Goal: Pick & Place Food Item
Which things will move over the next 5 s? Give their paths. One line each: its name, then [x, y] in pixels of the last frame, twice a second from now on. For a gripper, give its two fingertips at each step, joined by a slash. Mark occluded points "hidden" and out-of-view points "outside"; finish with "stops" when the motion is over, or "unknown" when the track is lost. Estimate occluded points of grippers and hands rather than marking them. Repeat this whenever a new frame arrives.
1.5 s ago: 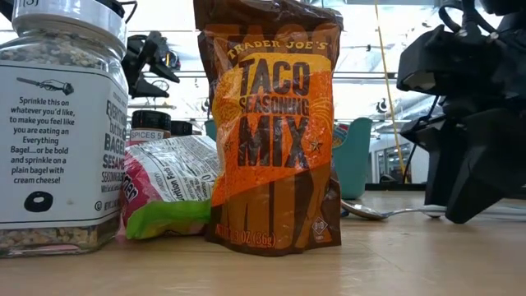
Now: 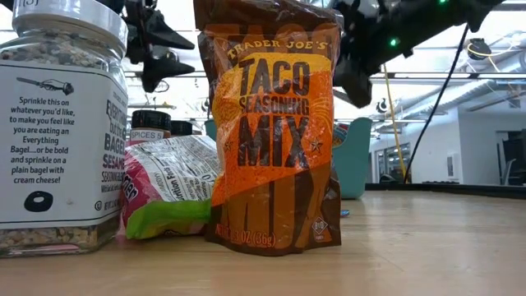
robot's left gripper: [210, 76]/[209, 56] [247, 50]/[243, 31] [270, 58]/[274, 43] [282, 62]/[288, 50] [283, 60]/[283, 60] [255, 64]/[256, 64] [194, 87]/[194, 87] [170, 115]/[170, 115] [178, 137]/[178, 136] [181, 136]/[182, 136] [175, 134]/[180, 134]
robot's right gripper: [318, 79]/[318, 78] [319, 70]/[320, 69] [318, 68]/[318, 67] [318, 68]/[318, 67] [317, 67]/[317, 66] [314, 51]/[319, 46] [324, 19]/[330, 13] [318, 20]/[324, 16] stops

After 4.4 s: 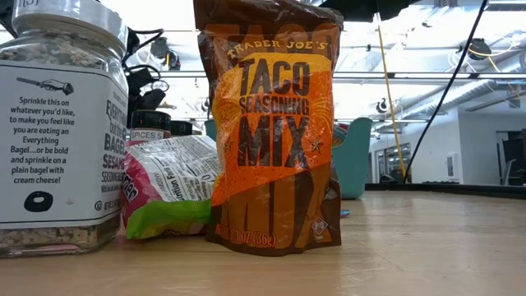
iridescent metal utensil: [288, 213] [288, 213] [288, 213] [288, 213] [288, 213] [300, 213] [383, 211] [460, 206] stops
Maruchan ramen packet: [197, 187] [197, 187] [197, 187] [197, 187] [197, 187] [209, 186] [259, 185] [316, 184] stops
robot's left gripper: [181, 137]/[182, 137] [176, 134]/[179, 134] [170, 134]/[181, 133] [172, 135]/[184, 133] [172, 135]/[184, 134] stops
robot's right gripper: [317, 19]/[323, 17] [317, 19]/[323, 17] [317, 21]/[323, 19] [330, 99]/[318, 105] [331, 211]/[320, 204] [385, 246]/[385, 246] [458, 220]/[458, 220] [427, 148]/[426, 147] [437, 198]/[429, 189] [428, 193]/[424, 189] [435, 185]/[426, 180]

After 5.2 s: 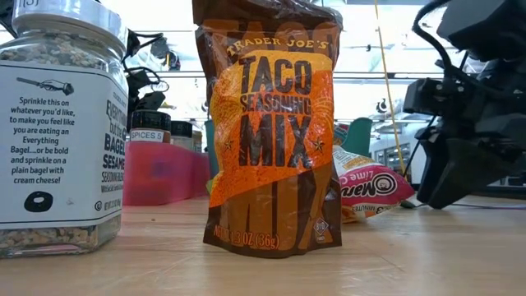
iridescent metal utensil: [460, 206] [460, 206] [431, 155] [392, 117] [353, 78] [344, 73] [343, 75] [343, 75] hidden hidden [175, 101]
robot's left gripper: [172, 139]/[183, 138] [172, 140]/[184, 138] [175, 140]/[186, 137] [212, 76]/[210, 60] [235, 50]/[236, 33] [297, 44]/[307, 19] [313, 47]/[330, 30] [310, 58]/[320, 50] [301, 62]/[301, 62] [226, 48]/[226, 48] [164, 79]/[164, 79]
robot's right gripper: [440, 200]/[430, 194] [454, 209]/[453, 209] [414, 141]/[414, 141] [368, 55]/[368, 55] [329, 51]/[329, 51] [334, 58]/[334, 58] [336, 59]/[336, 59] [336, 59]/[336, 59] [334, 60]/[334, 60] [340, 31]/[341, 35] [340, 34]/[341, 37]

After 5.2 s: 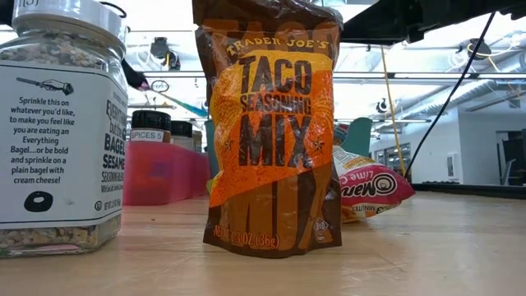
iridescent metal utensil: [175, 101] hidden [181, 119] hidden hidden hidden hidden hidden hidden hidden hidden
robot's left gripper: [162, 90]/[162, 90] [176, 117]/[176, 116] [187, 118]/[187, 118] [173, 125]/[173, 125] [182, 131]/[182, 131] [182, 133]/[183, 133] [179, 144]/[187, 144] [175, 141]/[191, 141] [185, 124]/[198, 118] [180, 82]/[187, 68] [180, 82]/[186, 68]
robot's right gripper: [339, 33]/[341, 36] [340, 35]/[342, 39] [340, 37]/[342, 41] [341, 37]/[342, 41] [341, 39]/[342, 43] [341, 39]/[342, 43] [341, 39]/[342, 43] [342, 41]/[343, 44] [342, 43]/[343, 46] [346, 35]/[341, 43] [330, 149]/[309, 145]

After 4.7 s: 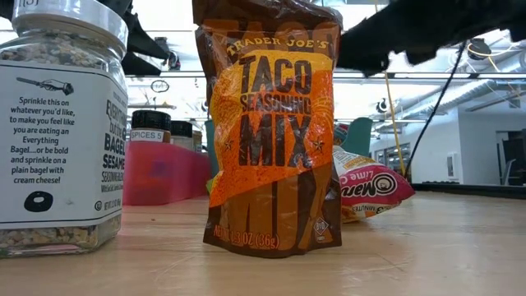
Maruchan ramen packet: [316, 184] [317, 188] [317, 154] [317, 93] hidden hidden hidden hidden hidden hidden hidden
robot's left gripper: [179, 80]/[186, 66] [179, 83]/[186, 69] [179, 83]/[186, 70] [179, 83]/[186, 70] [179, 83]/[186, 70] [179, 83]/[186, 70] [179, 84]/[186, 70] [179, 85]/[186, 72] [185, 98]/[193, 87] stops
robot's right gripper: [340, 50]/[326, 63] [328, 176]/[310, 167] [337, 166]/[331, 164] [324, 84]/[323, 84] [303, 34]/[303, 34] [298, 74]/[298, 74] [307, 114]/[307, 114] [306, 110]/[309, 110] [308, 26]/[307, 39] outside outside

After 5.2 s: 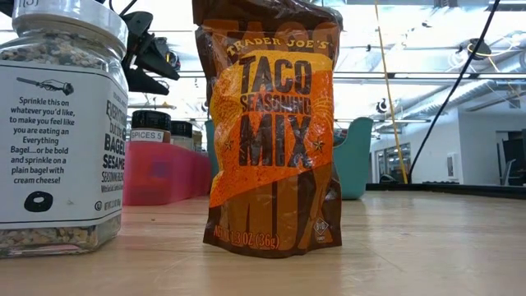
robot's right gripper: outside outside outside outside outside [364, 118]/[359, 117] [336, 8]/[330, 14] outside outside/[500, 40] outside/[520, 177] outside/[482, 213]

